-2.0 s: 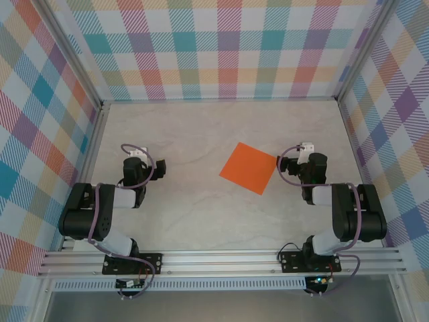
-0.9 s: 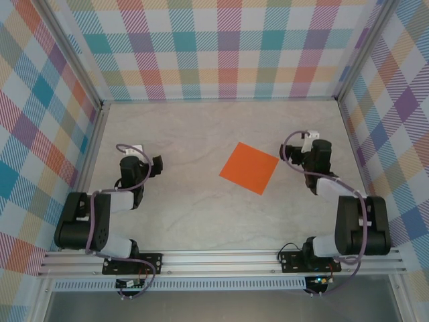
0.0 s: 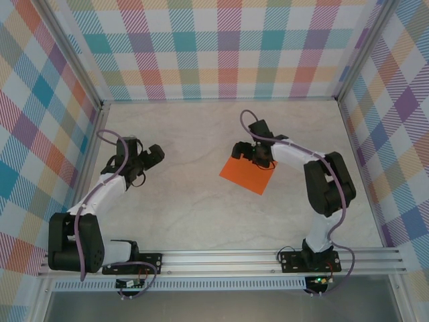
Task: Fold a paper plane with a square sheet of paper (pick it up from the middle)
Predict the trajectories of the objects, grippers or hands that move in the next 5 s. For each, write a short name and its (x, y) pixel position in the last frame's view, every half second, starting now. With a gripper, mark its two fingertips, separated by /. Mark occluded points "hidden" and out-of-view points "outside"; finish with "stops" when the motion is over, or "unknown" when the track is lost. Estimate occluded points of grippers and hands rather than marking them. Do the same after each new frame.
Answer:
orange paper sheet: (250, 168) (247, 170) (242, 184) (242, 184) (242, 184) (242, 183) (237, 184) (215, 177) (221, 182) stops
robot's left gripper: (141, 164)/(159, 153) (145, 167)/(163, 156) (151, 172)/(169, 161) (156, 174)/(174, 163) (156, 175)/(174, 163) (156, 175)/(174, 163) (157, 176)/(175, 164) (167, 183)/(181, 170) (188, 185)/(195, 179) (214, 183)/(215, 182) (217, 183)/(217, 183)
robot's right gripper: (236, 155)/(256, 161) (221, 158)/(240, 160) (214, 181)/(234, 181) (229, 188)/(251, 183) (230, 186)/(251, 180) (231, 185)/(250, 180) (230, 186)/(240, 184) (213, 175)/(219, 176) (220, 180)/(225, 182) (223, 183)/(227, 185) (222, 182)/(229, 184)

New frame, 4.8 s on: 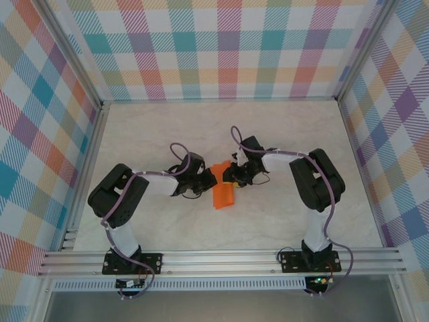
robot's left gripper: (216, 184)/(216, 183) (217, 183)/(217, 183) (218, 183)/(218, 183) (212, 181)/(214, 180) (208, 177)/(211, 175) (211, 182)/(214, 180) (219, 184)/(221, 183) stops
robot's right gripper: (223, 183)/(228, 185) (226, 180)/(237, 184) (225, 178)/(238, 179) (229, 179)/(237, 180) (231, 178)/(237, 180) (230, 178)/(238, 180) (230, 178)/(238, 180) (230, 177)/(238, 179) (229, 179)/(232, 180) (234, 188)/(236, 189) (235, 196)/(237, 197)

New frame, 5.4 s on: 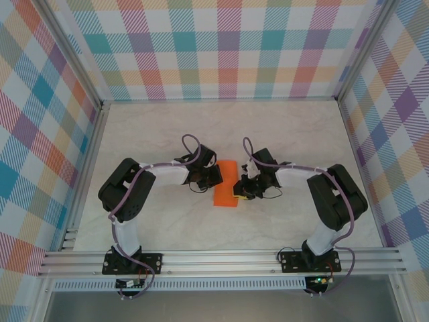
robot's right gripper: (233, 196)/(235, 196) (233, 202)/(236, 203) (234, 197)/(237, 198) (232, 178)/(233, 178) (233, 174)/(233, 174) (234, 170)/(234, 170) (236, 166)/(236, 166) (235, 164)/(235, 164) (236, 163)/(236, 163) (238, 169)/(238, 169) (235, 180)/(235, 180)

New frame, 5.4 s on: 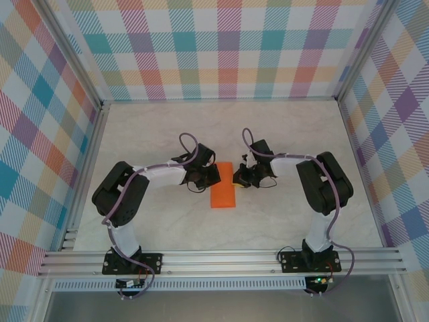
orange paper sheet: (223, 184) (215, 191) stops
robot's left gripper: (218, 182)/(218, 181) (223, 177)/(225, 176) (227, 175)/(228, 174) (227, 175)/(227, 175) (227, 175)/(227, 175) (227, 175)/(227, 175) (227, 175)/(227, 175) (224, 174)/(228, 172) (216, 179)/(218, 178) (212, 189)/(214, 188) (217, 193)/(220, 192)
robot's right gripper: (232, 184)/(232, 184) (226, 189)/(226, 190) (225, 190)/(225, 190) (226, 191)/(226, 191) (224, 201)/(224, 201) (226, 214)/(226, 214) (226, 201)/(226, 201) (229, 193)/(229, 193) (228, 176)/(229, 176) (220, 174)/(220, 174) (227, 172)/(227, 172)

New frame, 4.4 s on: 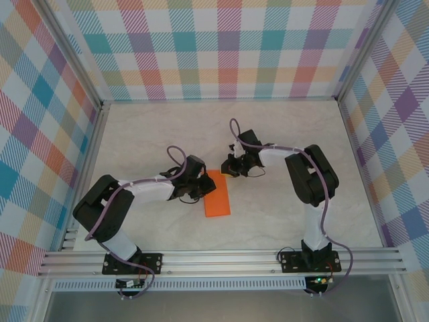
orange paper sheet: (216, 193) (217, 192) (223, 190) stops
robot's left gripper: (212, 190)/(214, 188) (215, 192)/(218, 190) (233, 200)/(235, 199) (229, 204)/(230, 204) (230, 204)/(230, 204) (230, 204)/(230, 204) (229, 203)/(229, 203) (229, 203)/(230, 203) (229, 203)/(229, 203) (216, 187)/(227, 183) (199, 197)/(211, 191)
robot's right gripper: (220, 174)/(221, 174) (223, 172)/(223, 172) (238, 174)/(238, 174) (238, 174)/(238, 174) (233, 184)/(233, 184) (231, 194)/(231, 194) (231, 191)/(231, 191) (237, 176)/(237, 176) (242, 166)/(242, 166) (239, 173)/(245, 174) (234, 175)/(239, 176)

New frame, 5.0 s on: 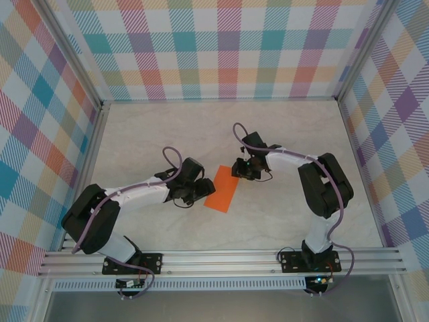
robot's left gripper: (199, 197)/(211, 191) (198, 205)/(211, 198) (199, 206)/(212, 198) (204, 206)/(214, 199) (205, 203)/(218, 196) (205, 205)/(217, 199) (208, 203)/(218, 198) (203, 204)/(216, 199) (204, 204)/(213, 201) (211, 202)/(220, 199) (205, 204)/(217, 200)

